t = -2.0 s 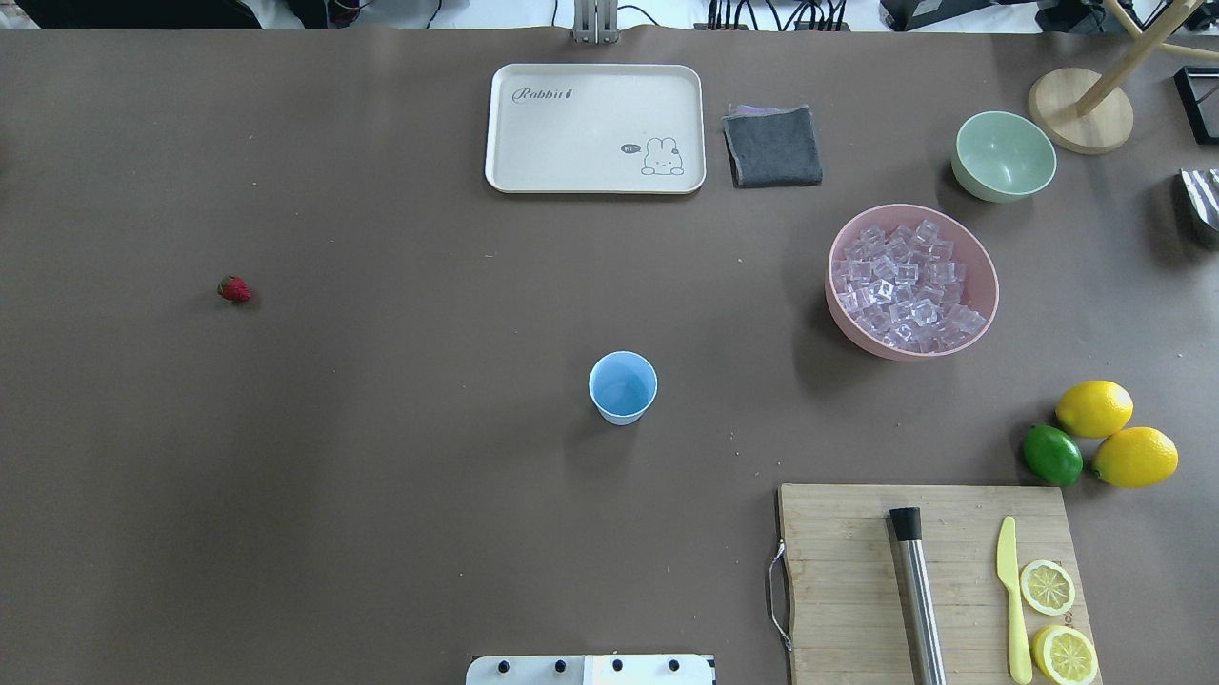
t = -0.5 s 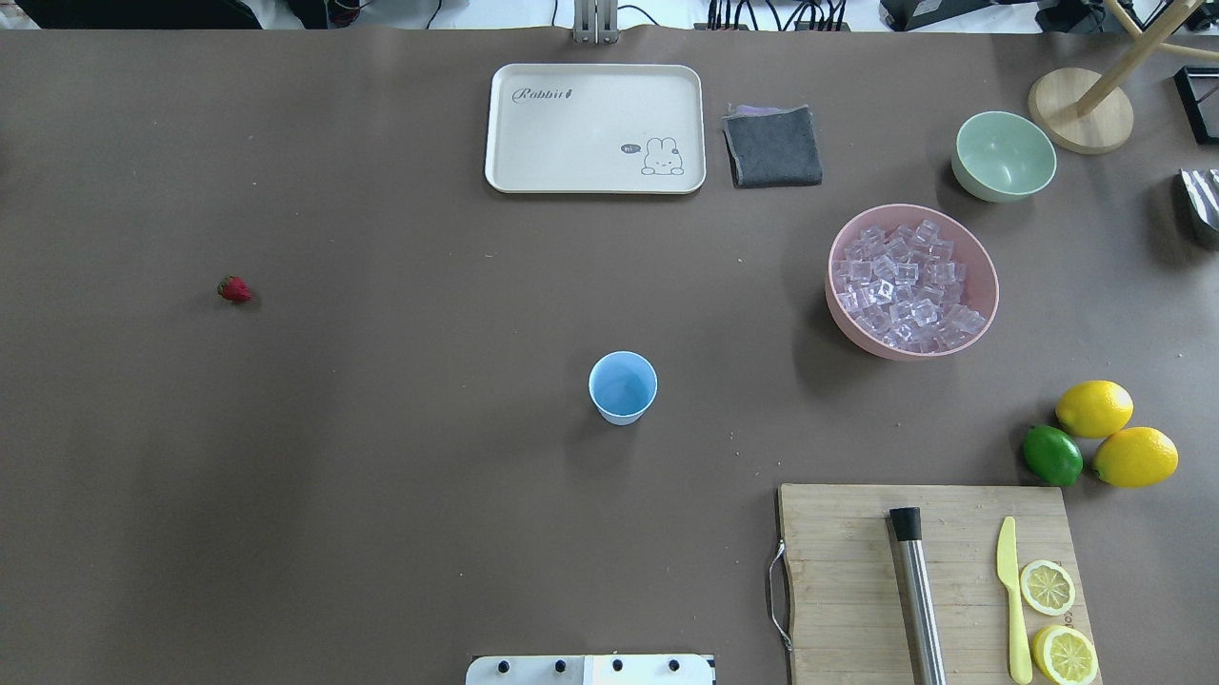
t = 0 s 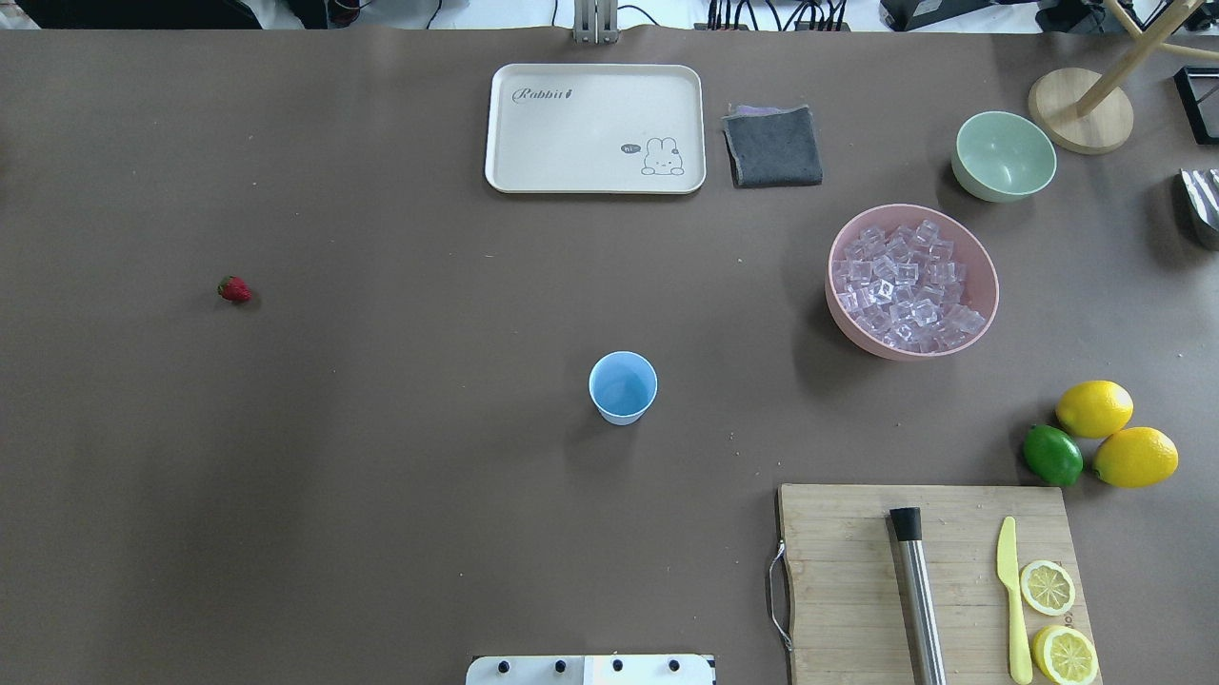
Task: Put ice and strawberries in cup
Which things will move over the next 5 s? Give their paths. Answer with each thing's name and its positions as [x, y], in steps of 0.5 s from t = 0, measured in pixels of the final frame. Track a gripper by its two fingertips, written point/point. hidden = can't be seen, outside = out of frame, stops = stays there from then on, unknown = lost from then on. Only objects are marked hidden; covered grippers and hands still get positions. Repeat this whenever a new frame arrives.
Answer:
clear ice cube: [924, 312] [924, 312] [924, 312] [924, 312] [924, 312] [924, 312] [924, 312] [924, 314] [931, 307] [924, 290] [832, 305]
robot's right gripper: outside [1123, 220]/[1182, 202] [923, 250]/[980, 227] [889, 295]/[942, 272] [896, 301]/[943, 282] [903, 306]/[946, 288] [903, 309]/[943, 293] [902, 313]/[937, 299] [915, 311]/[933, 304] [919, 280]/[938, 274] [790, 298]/[811, 295]

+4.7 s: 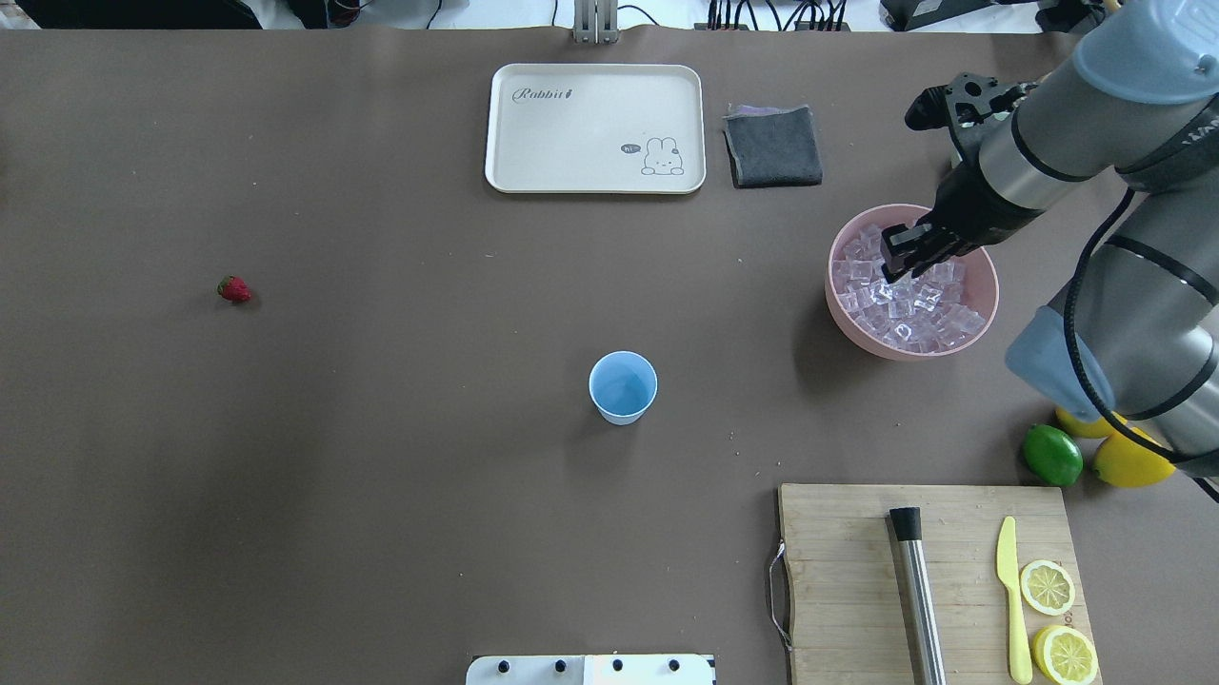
clear ice cube: [903, 284] [775, 322] [658, 361] [637, 388] [616, 388] [617, 398] stops
robot's right gripper: [883, 276]/[902, 271] [715, 316]/[736, 314] [646, 352]/[668, 351] [627, 380]/[648, 379] [600, 373]/[643, 370] [589, 353]/[666, 348] [679, 291]/[755, 287] [795, 261]/[852, 233] [892, 288]/[930, 250] [945, 321]/[978, 285] [946, 324]/[977, 290]

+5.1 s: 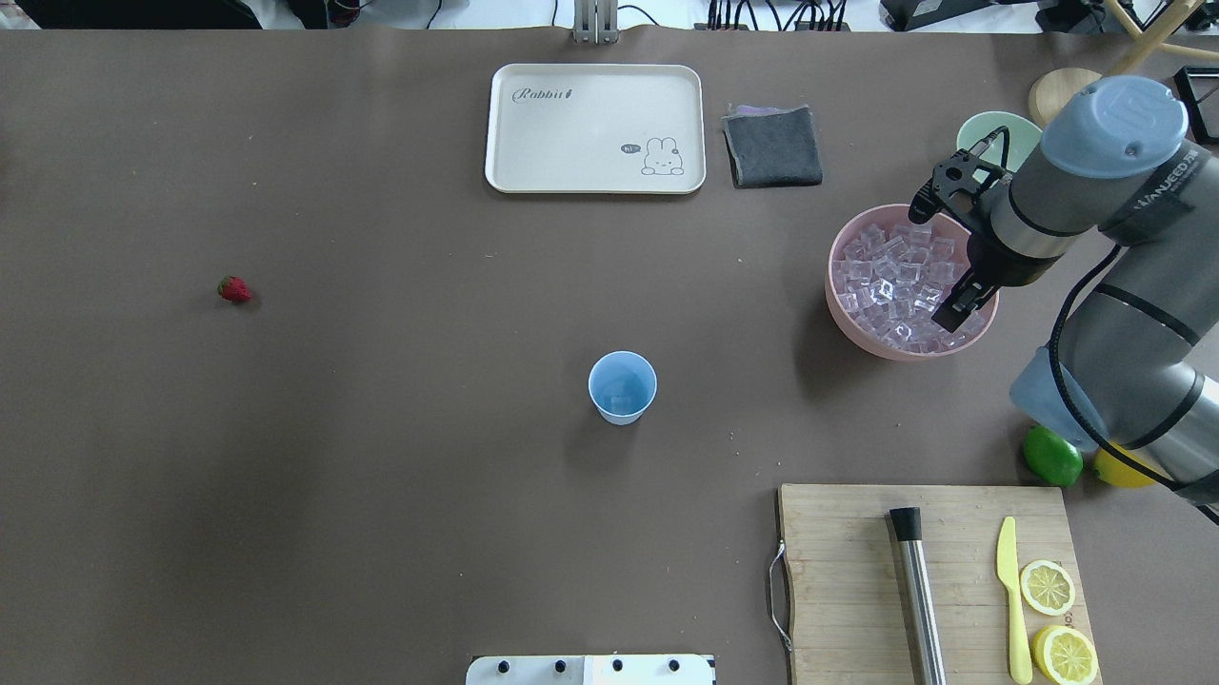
clear ice cube: [966, 320] [966, 320] [967, 318] [968, 316] [957, 306] [872, 288] [749, 343] [654, 386] [641, 394] [632, 400] [632, 400]
robot's right gripper: [943, 323]/[974, 288] [944, 323]/[975, 290] [950, 323]/[976, 295] [956, 318]/[970, 303] [946, 306]/[959, 293] [843, 279]/[858, 269] [688, 332]/[707, 326] [636, 383]/[655, 379] [615, 392]/[636, 387] [602, 377]/[657, 368] [723, 313]/[772, 304]

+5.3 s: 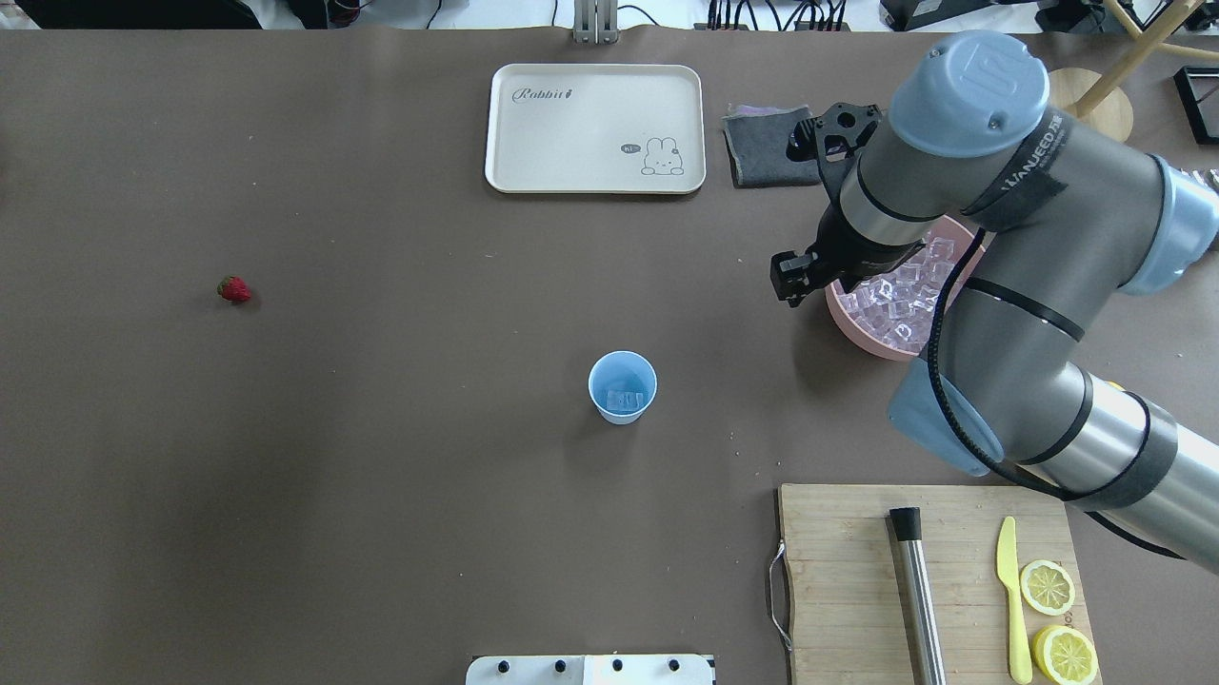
robot's right gripper: [791, 300]/[841, 286] [881, 313]/[929, 295] [912, 320]/[960, 300] [933, 335]/[978, 312] [923, 346]/[965, 323] [933, 341]/[966, 322] [951, 324]/[954, 323] [942, 322]/[954, 314] [925, 313]/[960, 293] [897, 287]/[934, 273] [876, 296]/[912, 283]

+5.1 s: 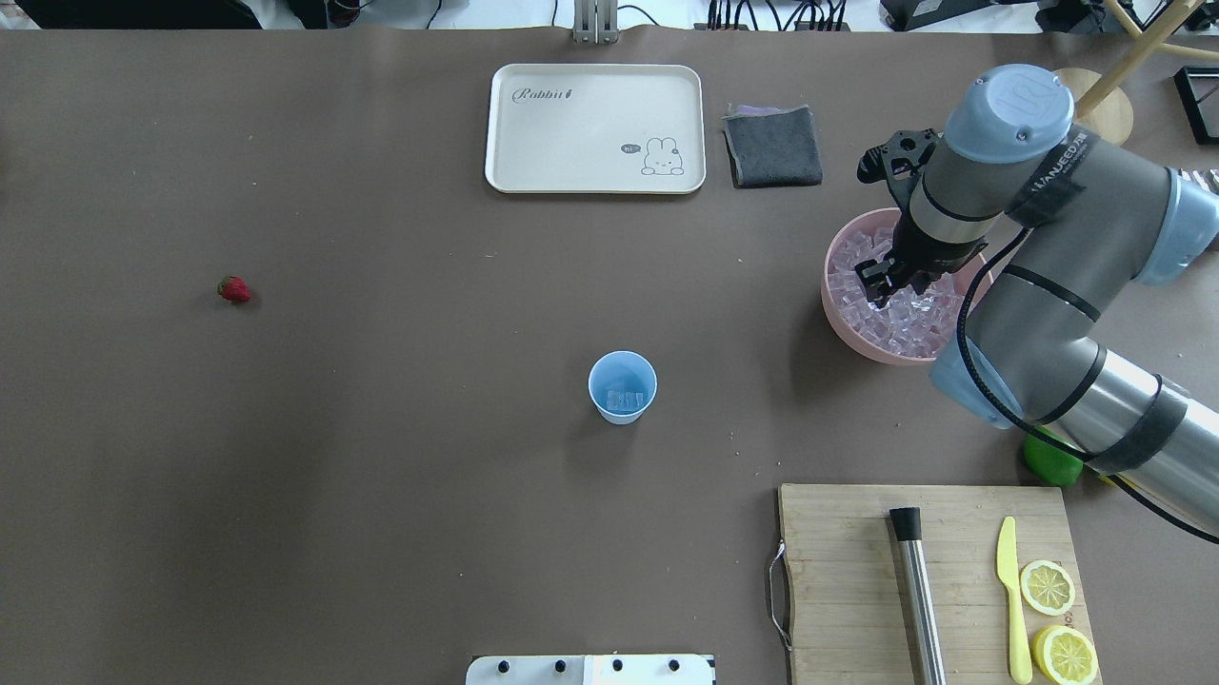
clear ice cube: [895, 316] [895, 316] [896, 316] [901, 313] [876, 310] [748, 308] [696, 334] [655, 364] [621, 388] stops
robot's left gripper: outside outside outside outside outside outside outside outside outside [98, 290]/[169, 288] [210, 268]/[269, 271]
robot's right gripper: [877, 300]/[913, 287] [880, 308]/[916, 296] [880, 313]/[912, 301] [890, 312]/[909, 305] [889, 299]/[908, 293] [747, 298]/[770, 296] [622, 349]/[643, 353] [612, 374]/[632, 378] [601, 358]/[659, 370] [688, 299]/[766, 311] [814, 257]/[891, 262]

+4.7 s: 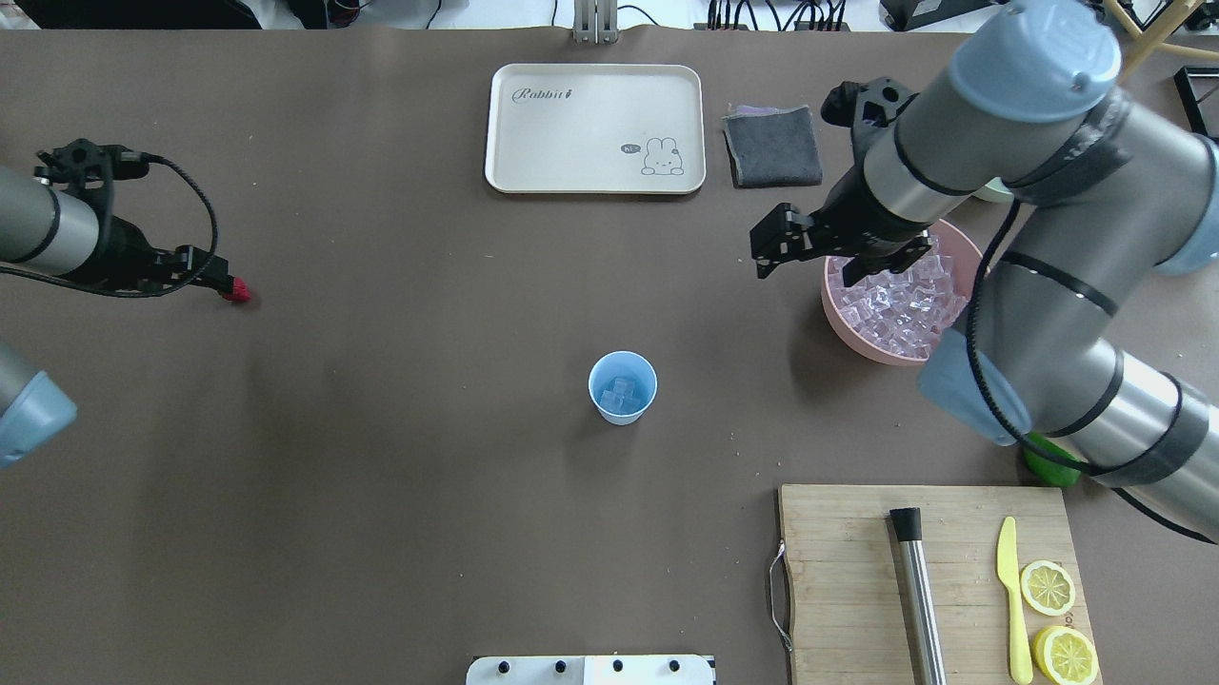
red strawberry: [234, 289] [234, 289] [234, 289] [233, 290] [286, 304] [395, 330] [520, 390] [605, 403] [626, 395] [615, 396] [611, 398]
robot's left gripper: [165, 283]/[232, 283] [214, 265]/[270, 271] [212, 271]/[261, 278] [232, 275]/[250, 277] [248, 265]/[267, 265] [338, 281]/[361, 275] [510, 382]/[534, 376] [590, 395]/[613, 388] [614, 383]/[636, 376] [583, 374]/[644, 358] [417, 288]/[501, 290]
robot's right gripper: [759, 271]/[837, 279] [828, 258]/[904, 262] [830, 264]/[907, 267] [832, 264]/[908, 267] [838, 256]/[914, 260] [918, 253]/[993, 249] [1097, 266]/[1169, 250] [1183, 287]/outside [1194, 290]/outside [1197, 291]/outside outside

